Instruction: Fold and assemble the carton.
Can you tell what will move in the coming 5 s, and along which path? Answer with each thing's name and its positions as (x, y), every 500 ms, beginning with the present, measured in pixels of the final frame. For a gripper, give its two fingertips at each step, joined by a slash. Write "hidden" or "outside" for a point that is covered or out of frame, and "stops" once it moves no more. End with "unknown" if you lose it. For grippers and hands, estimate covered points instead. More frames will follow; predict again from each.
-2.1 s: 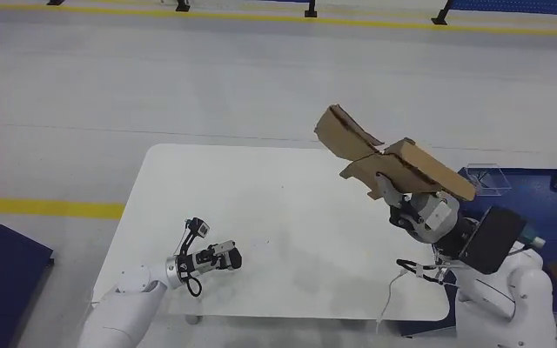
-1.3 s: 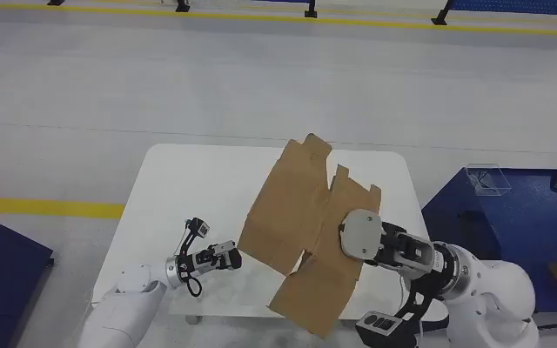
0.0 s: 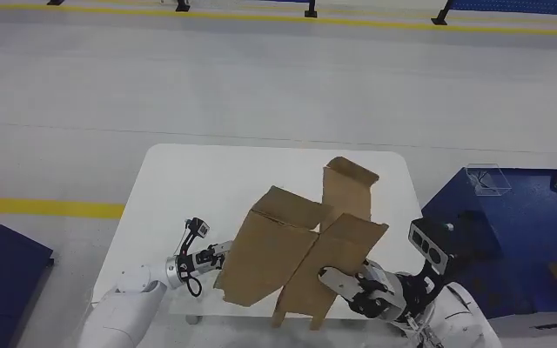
brown cardboard carton: (299, 247) (297, 230) (338, 211) (365, 205) (307, 252) (280, 273) (277, 279) (278, 284) (278, 282) stops
robot's left gripper: (243, 256)/(232, 243) (243, 256)/(232, 243) (243, 256)/(232, 243) (243, 256)/(232, 243) (232, 257)/(212, 231) (259, 276)/(251, 265) (255, 271)/(255, 271) (259, 281)/(259, 281) (260, 281)/(260, 281) stops
robot's right gripper: (319, 271)/(319, 270) (315, 248)/(314, 248) (357, 240)/(357, 241) (371, 220)/(370, 221) (321, 251)/(321, 251) (288, 280)/(288, 280) (289, 275)/(288, 279) (339, 224)/(306, 263) (307, 245)/(299, 257) (309, 243)/(308, 244) (313, 236)/(306, 246)

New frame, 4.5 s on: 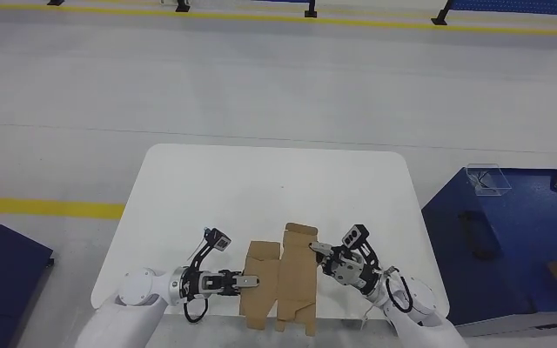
brown cardboard carton: (281, 278) (282, 280) (282, 277) (282, 268) (290, 262) (304, 252) (306, 250) (308, 244) (317, 228) (307, 239) (308, 240)
robot's left gripper: (261, 281)/(261, 281) (263, 284)/(263, 284) (262, 281)/(258, 280) (254, 254)/(239, 271) (285, 282)/(273, 342) (298, 280)/(289, 340) (290, 274)/(283, 333) (285, 263)/(279, 327) (258, 239)/(275, 306) (229, 215)/(269, 257) (234, 223)/(273, 258)
robot's right gripper: (309, 243)/(308, 244) (313, 236)/(306, 246) (308, 240)/(307, 240) (307, 235)/(307, 236) (305, 230)/(305, 230) (310, 230)/(309, 230) (317, 223)/(317, 224) (323, 214)/(322, 215) (333, 202)/(333, 202) (304, 227)/(303, 227) (303, 226)/(303, 226)

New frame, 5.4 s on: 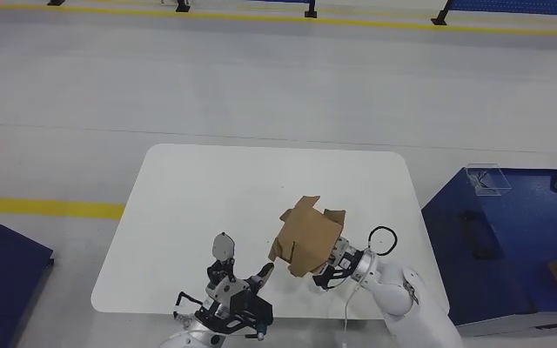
brown cardboard carton: (308, 238) (304, 244) (302, 245) (300, 246) (298, 248) (295, 254) (292, 255) (285, 249) (287, 250) (297, 263) (306, 281)
robot's left gripper: (228, 232)/(274, 267) (245, 227)/(285, 265) (257, 224)/(289, 256) (267, 232)/(288, 254) (265, 232)/(286, 254) (274, 242)/(277, 246) (275, 244)/(275, 245) (267, 241)/(267, 242) (273, 246)/(273, 246) (290, 271)/(290, 271) (298, 287)/(298, 287)
robot's right gripper: (300, 227)/(300, 228) (297, 229)/(297, 229) (293, 234)/(293, 234) (295, 229)/(295, 229) (293, 228)/(292, 229) (286, 237)/(286, 237) (325, 206)/(296, 238) (420, 174)/(358, 203) (425, 192)/(356, 215) (403, 216)/(342, 248) (376, 240)/(325, 279)

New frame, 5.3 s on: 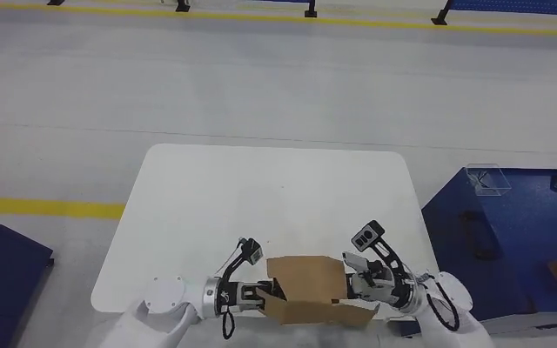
brown cardboard carton: (311, 292) (311, 286) (311, 274) (327, 248) (325, 256) (327, 258) (330, 257) (334, 256) (329, 268) (325, 284) (334, 275)
robot's left gripper: (301, 296)/(301, 296) (298, 288)/(299, 287) (258, 248)/(246, 233) (242, 240)/(231, 239) (263, 251)/(271, 257) (271, 257)/(288, 263) (279, 262)/(298, 274) (251, 246)/(249, 246) (266, 255)/(273, 267) (266, 251)/(278, 266) (268, 247)/(282, 254)
robot's right gripper: (348, 254)/(315, 285) (320, 276)/(319, 277) (324, 266)/(323, 266) (343, 246)/(342, 246) (339, 264)/(339, 264) (331, 274)/(330, 274) (321, 282)/(320, 281) (353, 244)/(353, 244) (342, 268)/(342, 268) (341, 277)/(340, 277) (351, 278)/(351, 278)

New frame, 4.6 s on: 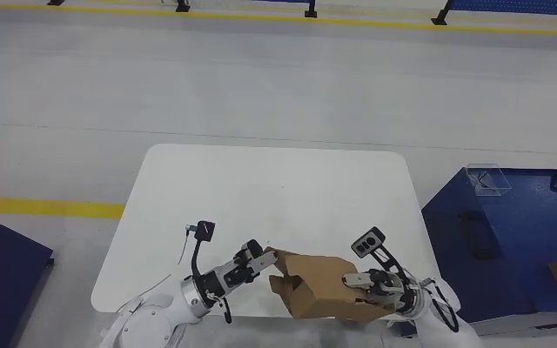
brown cardboard carton: (325, 288) (336, 271) (332, 275) (323, 275) (315, 279) (318, 275) (325, 286) (328, 289) (329, 288) (327, 290) (323, 294)
robot's left gripper: (264, 247)/(275, 256) (266, 244)/(277, 250) (271, 257)/(283, 265) (275, 261)/(290, 270) (266, 255)/(272, 262) (271, 258)/(283, 270) (239, 241)/(249, 246) (263, 258)/(276, 267) (261, 255)/(272, 260) (275, 269)/(288, 278) (284, 274)/(303, 287)
robot's right gripper: (343, 280)/(342, 280) (357, 265)/(356, 266) (348, 270)/(348, 270) (337, 275)/(336, 276) (327, 279)/(326, 279) (328, 279)/(328, 279) (340, 273)/(339, 274) (338, 273)/(337, 274) (340, 270)/(340, 271) (334, 274)/(333, 274) (328, 281)/(327, 282)

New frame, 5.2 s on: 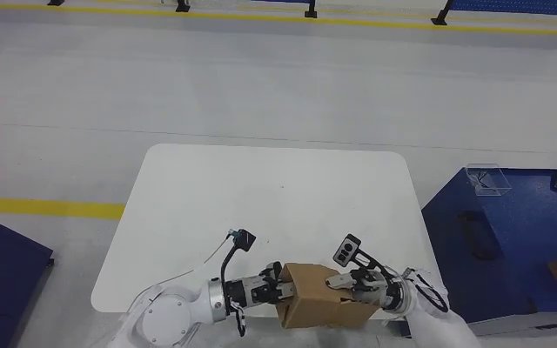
brown cardboard carton: (321, 297) (332, 277) (338, 259) (338, 231) (322, 252) (298, 247) (293, 246) stops
robot's left gripper: (287, 272)/(307, 286) (271, 255)/(282, 268) (249, 241)/(251, 254) (249, 241)/(251, 254) (249, 241)/(251, 254) (249, 241)/(251, 254) (249, 241)/(251, 254) (249, 241)/(251, 254) (249, 241)/(267, 250) (240, 244)/(286, 253) (247, 242)/(293, 252)
robot's right gripper: (326, 283)/(325, 283) (339, 260)/(339, 261) (345, 249)/(344, 249) (334, 202)/(334, 202) (334, 250)/(334, 250) (331, 244)/(309, 249) (365, 176)/(339, 212) (345, 187)/(339, 196) (356, 171)/(331, 215) (324, 209)/(341, 228) (310, 235)/(338, 241)

